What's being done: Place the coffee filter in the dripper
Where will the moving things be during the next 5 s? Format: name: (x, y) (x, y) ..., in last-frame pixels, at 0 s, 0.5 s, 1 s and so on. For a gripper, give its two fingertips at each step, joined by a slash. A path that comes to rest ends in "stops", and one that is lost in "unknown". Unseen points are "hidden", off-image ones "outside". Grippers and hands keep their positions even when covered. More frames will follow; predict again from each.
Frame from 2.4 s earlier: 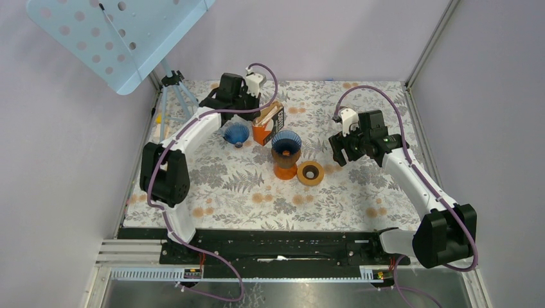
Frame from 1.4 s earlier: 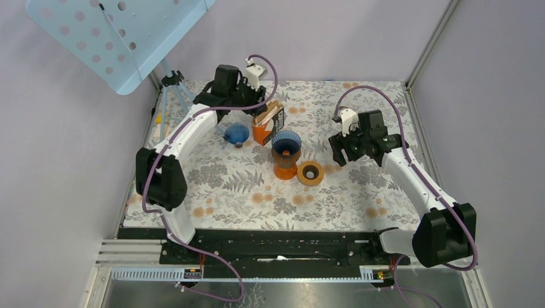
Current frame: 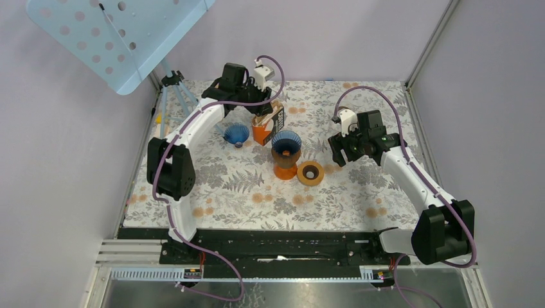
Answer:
brown paper coffee filter: (267, 117) (267, 117) (267, 117) (267, 117) (267, 117) (267, 113) (268, 109) (268, 108) (268, 105) (268, 99) (267, 100)
robot's left gripper: (266, 105)/(272, 110) (265, 106)/(271, 111) (264, 105)/(270, 110) (262, 108)/(268, 113) (262, 111)/(266, 115) (265, 111)/(265, 111) (265, 104)/(266, 105) (264, 104)/(267, 106) (266, 106)/(267, 106) (267, 101)/(267, 101) (260, 85)/(260, 85)
robot's right gripper: (334, 159)/(349, 149) (334, 159)/(349, 149) (334, 159)/(349, 149) (334, 159)/(349, 150) (334, 159)/(349, 150) (334, 159)/(349, 150) (334, 160)/(349, 150) (334, 160)/(349, 150) (334, 160)/(349, 150) (334, 154)/(350, 143) (329, 138)/(345, 125)

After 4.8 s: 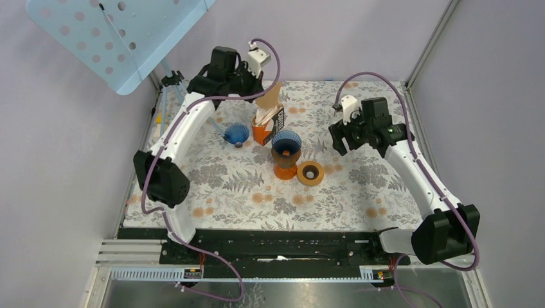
brown paper coffee filter: (268, 95) (266, 105) (279, 146) (281, 152) (282, 151) (282, 144) (283, 131) (284, 131) (291, 153) (293, 157) (295, 159)
robot's left gripper: (264, 92)/(264, 92) (256, 97)/(256, 97) (273, 142)/(273, 142) (276, 148)/(276, 148) (279, 144)/(279, 146) (263, 113)/(273, 133) (278, 128)/(280, 137) (281, 133)/(281, 133) (288, 156)/(288, 156) (289, 160)/(290, 160) (291, 158)/(291, 159)
robot's right gripper: (334, 146)/(349, 135) (320, 126)/(333, 110) (299, 144)/(303, 121) (293, 157)/(293, 143) (289, 151)/(289, 151) (288, 136)/(288, 136) (290, 127)/(290, 127) (291, 133)/(292, 124) (303, 152)/(305, 137) (299, 164)/(299, 154) (296, 158)/(296, 158)

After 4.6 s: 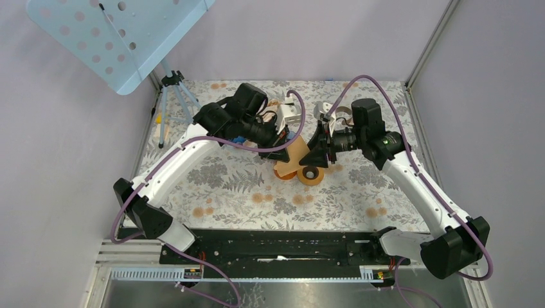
robot's left gripper: (290, 160)/(290, 160) (291, 156)/(292, 160) (265, 148)/(268, 163) (273, 150)/(274, 164) (275, 150)/(277, 163) (276, 151)/(278, 162) (277, 152)/(279, 164) (281, 155)/(282, 166) (279, 151)/(280, 162) stops

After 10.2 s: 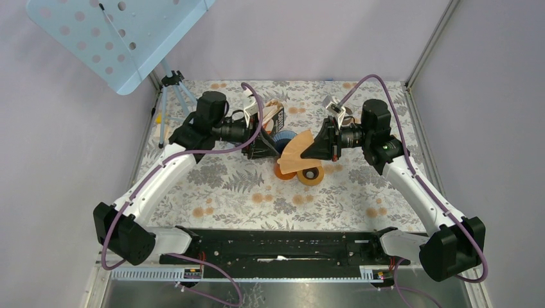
brown paper coffee filter: (297, 154) (297, 154) (297, 154) (297, 154) (297, 153) (297, 153) (297, 153) (297, 152) (287, 131) (286, 118) (293, 120)
robot's left gripper: (276, 144)/(279, 153) (278, 145)/(281, 154) (279, 147)/(281, 156) (279, 148)/(281, 156) (281, 149)/(283, 157) (285, 151)/(286, 159) (291, 149)/(293, 156) (297, 152)/(297, 152) (289, 141)/(289, 141) (288, 114)/(288, 114) (296, 119)/(297, 119)
robot's right gripper: (301, 154)/(301, 154) (301, 154)/(301, 154) (301, 153)/(301, 153) (300, 154)/(300, 154) (300, 153)/(300, 153) (300, 152)/(300, 152) (300, 152)/(300, 152) (299, 152)/(299, 151) (300, 154)/(304, 139) (298, 112)/(313, 100) (296, 107)/(312, 100)

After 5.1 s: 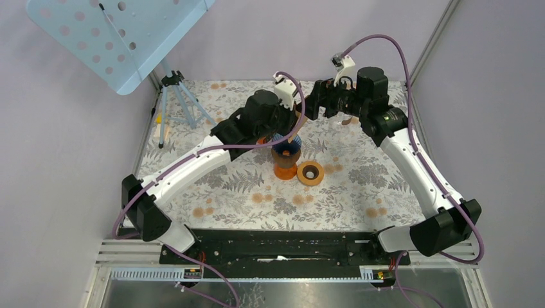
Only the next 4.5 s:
brown paper coffee filter: (295, 123) (298, 116) (300, 116) (302, 115) (303, 116) (305, 114) (306, 113) (310, 114) stops
robot's right gripper: (296, 107)/(312, 101) (299, 107)/(315, 102) (302, 108)/(317, 103) (305, 109)/(321, 103) (305, 117)/(322, 110) (305, 120)/(321, 112) (311, 117)/(322, 112) (315, 115)/(317, 114) (318, 113)/(318, 113) (320, 112)/(321, 112)

